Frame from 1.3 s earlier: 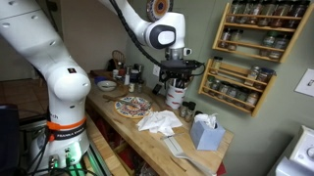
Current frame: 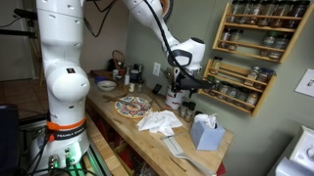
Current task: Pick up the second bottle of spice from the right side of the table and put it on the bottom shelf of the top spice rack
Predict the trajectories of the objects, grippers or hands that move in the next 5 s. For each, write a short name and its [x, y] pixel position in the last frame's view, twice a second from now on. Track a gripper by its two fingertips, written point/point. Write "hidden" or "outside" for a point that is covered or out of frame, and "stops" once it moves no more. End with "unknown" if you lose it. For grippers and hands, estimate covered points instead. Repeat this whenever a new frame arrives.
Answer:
glass spice bottle with black cap: [190, 113] [190, 113] [190, 113] [190, 113] [190, 113] [190, 113] [191, 107] [204, 91] [218, 73] [232, 48] [239, 34]
gripper: [189, 97]/[175, 97] [190, 102]/[177, 101] [195, 103]/[181, 103] [198, 107]/[185, 106] [194, 111]/[187, 110] [194, 110]/[188, 109] [198, 101]/[191, 99] [209, 86]/[201, 84] [227, 70]/[217, 68] [241, 44]/[230, 43] [251, 17]/[239, 17]

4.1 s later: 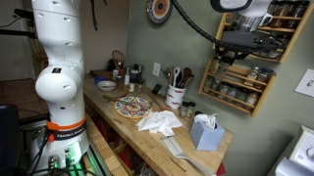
glass spice bottle with black cap: [222, 68] [235, 41] [240, 33] [242, 29] [248, 25] [254, 26] [257, 32] [257, 36] [257, 38] [257, 39] [257, 41]
gripper: [231, 64]/[221, 62] [245, 35]/[233, 35] [251, 17]/[239, 17] [251, 19]/[239, 19] [259, 19]/[246, 20] [263, 22]/[251, 22] [265, 27]/[254, 26] [266, 30]/[254, 30] [267, 33]/[256, 32] [265, 34]/[254, 34] [264, 37]/[254, 37]

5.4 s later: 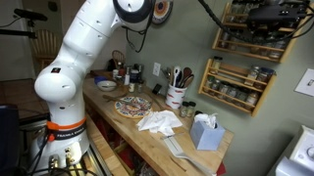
gripper: [266, 38]/[255, 37] [272, 34]/[252, 34] [269, 34]/[247, 33] [267, 38]/[249, 36] [259, 44]/[254, 43] [261, 41]/[261, 41] [262, 38]/[261, 38] [259, 34]/[259, 34] [257, 34]/[257, 34] [250, 37]/[249, 37] [250, 37]/[250, 37]

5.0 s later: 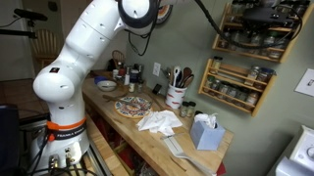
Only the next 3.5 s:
gripper: [250, 37]/[250, 37] [254, 38]/[254, 38] [252, 38]/[252, 38] [251, 39]/[250, 38] [242, 34]/[241, 33] [239, 22]/[232, 21] [247, 8]/[223, 10] [211, 28]/[189, 22]

